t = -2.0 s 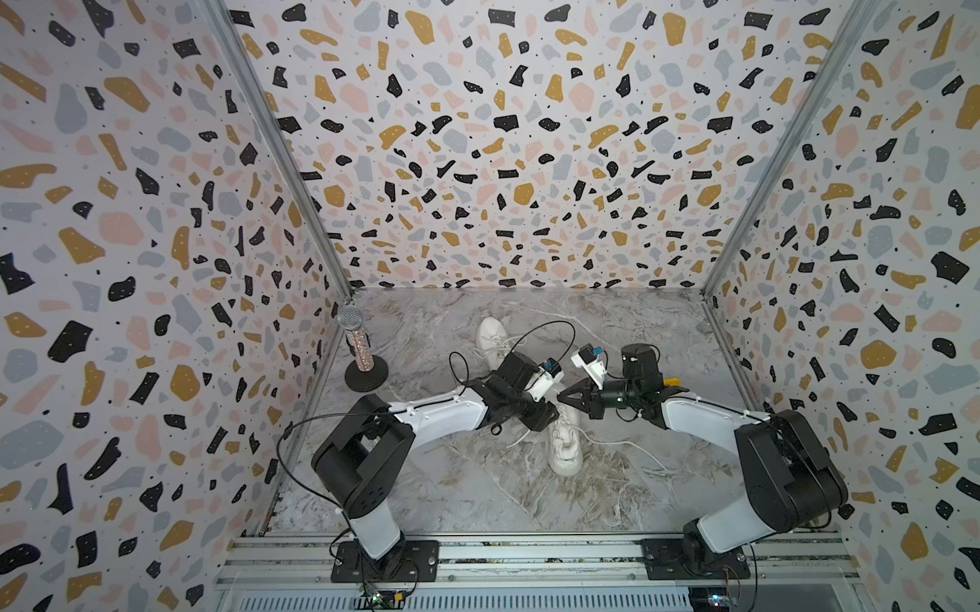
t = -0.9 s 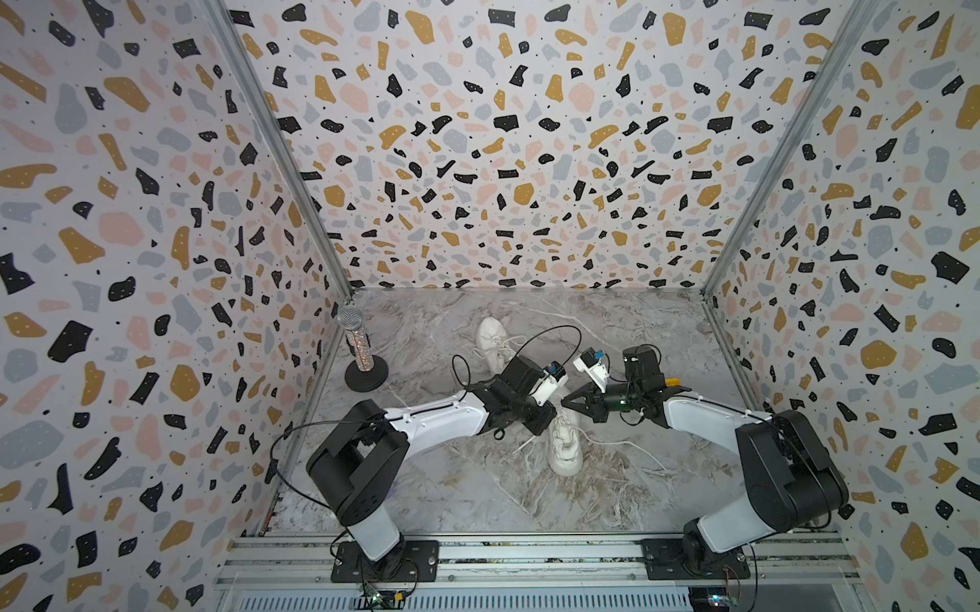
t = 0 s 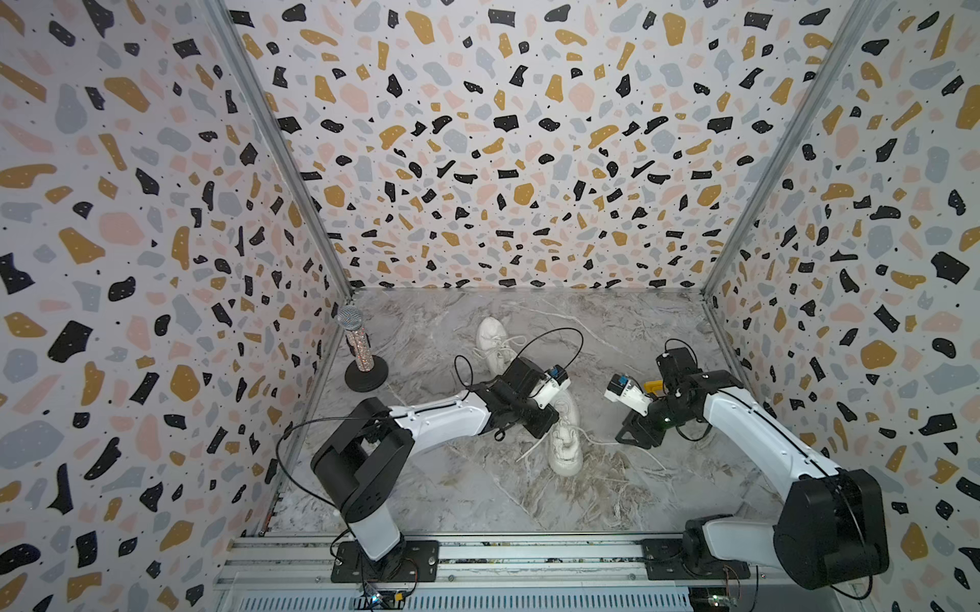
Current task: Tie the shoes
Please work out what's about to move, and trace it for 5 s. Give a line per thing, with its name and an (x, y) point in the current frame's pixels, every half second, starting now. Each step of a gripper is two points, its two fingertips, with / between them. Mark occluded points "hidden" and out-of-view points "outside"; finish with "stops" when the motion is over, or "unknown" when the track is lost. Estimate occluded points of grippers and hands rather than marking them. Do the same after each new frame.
white shoelace: (585, 444) (585, 444) (583, 440) (574, 428) (564, 423) stops
right gripper: (616, 438)/(619, 442) (636, 449)/(642, 458) (641, 443)/(646, 450) (621, 399)/(623, 403) (584, 378)/(586, 381) (561, 386)/(563, 389) (575, 378)/(576, 383) (580, 398)/(583, 410) (570, 402)/(574, 411) (561, 402)/(565, 409) (556, 402)/(560, 407)

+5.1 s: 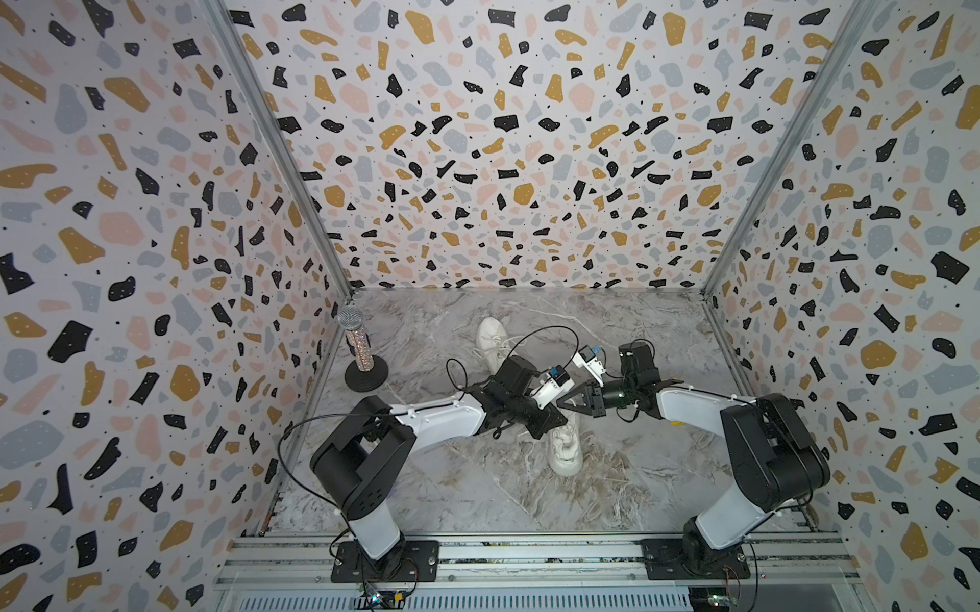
left gripper: (565, 424)/(568, 421) (546, 421)/(551, 416) (523, 412)/(529, 407) (529, 413)/(535, 409) (536, 414)/(541, 411) (540, 415)/(544, 412) (541, 415)/(546, 412) (544, 417)/(548, 414) (553, 426)/(557, 423) (561, 436)/(566, 433) (571, 438)/(575, 435)

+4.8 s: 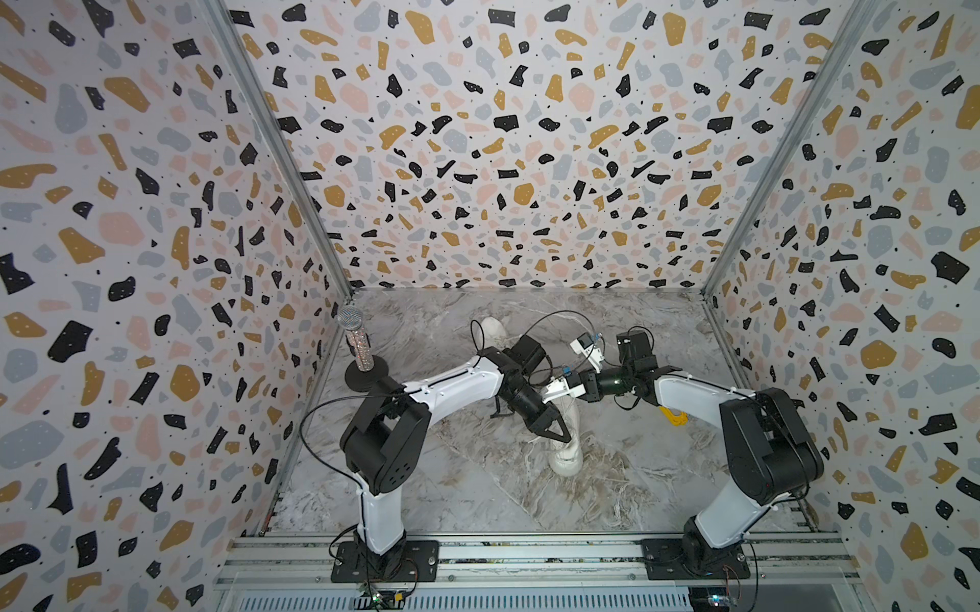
left gripper: (567, 442)/(571, 439) (578, 433)/(582, 430) (567, 436)/(571, 432) (548, 450)/(553, 446) (542, 475)/(548, 471) (553, 464)/(559, 459) (581, 454)/(586, 450) (586, 461)/(590, 456) (559, 448)/(563, 444) (554, 436)/(559, 432) (562, 431)/(566, 427)

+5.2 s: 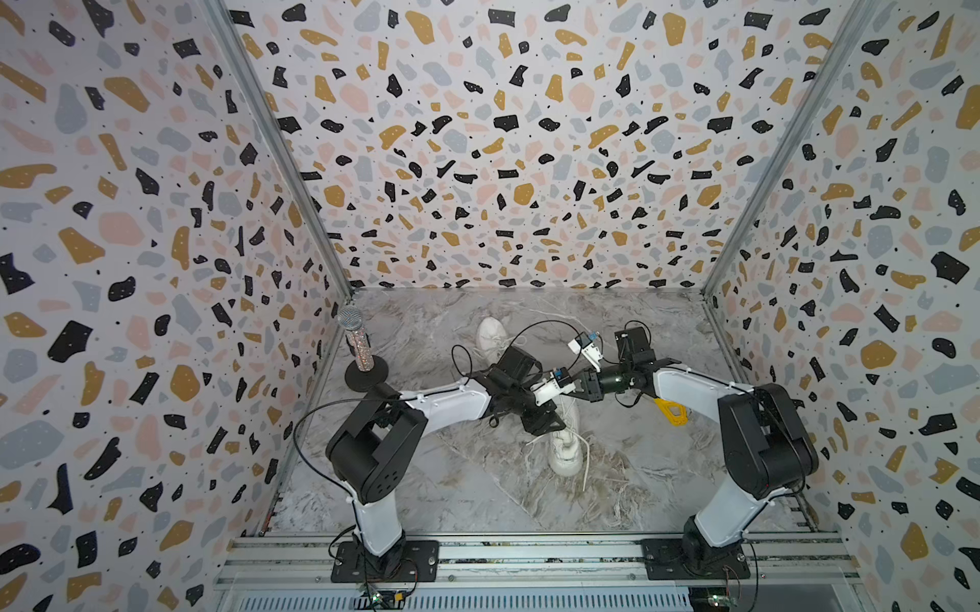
right gripper: (557, 387)/(559, 392) (557, 387)/(559, 392) (557, 387)/(559, 392) (558, 386)/(560, 392) (564, 384)/(565, 393) (591, 381)/(588, 393) (579, 413)/(581, 418) (573, 419)/(576, 424) stops

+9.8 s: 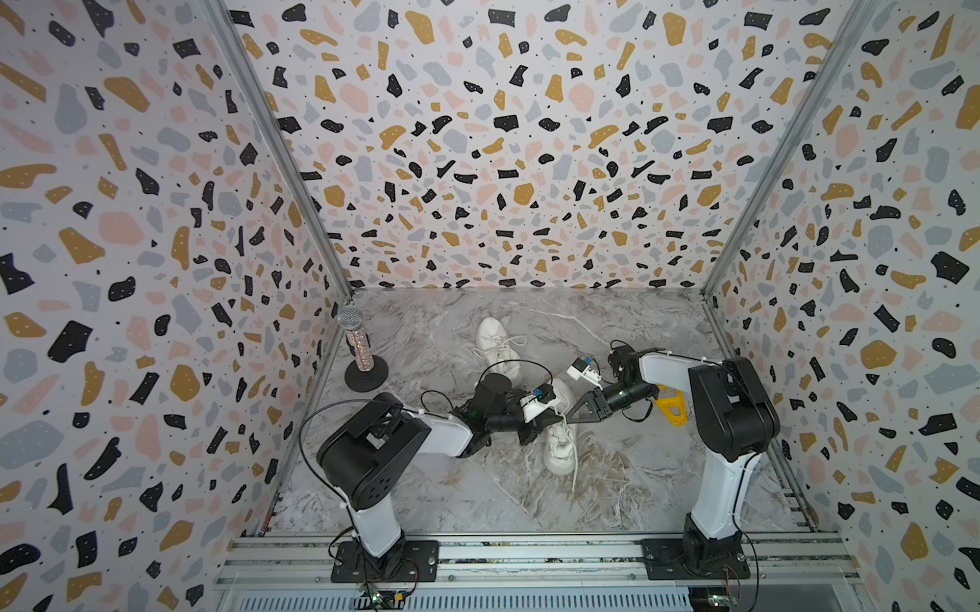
left gripper: (560, 419)/(563, 416) (560, 418)/(563, 415) (560, 417)/(563, 414) (561, 417)/(564, 414) (562, 418)/(564, 414) (563, 419)/(559, 409) (569, 414)/(563, 400) (572, 410)/(567, 394) (569, 407)/(567, 400) (562, 410)/(563, 406) (555, 415)/(558, 412)

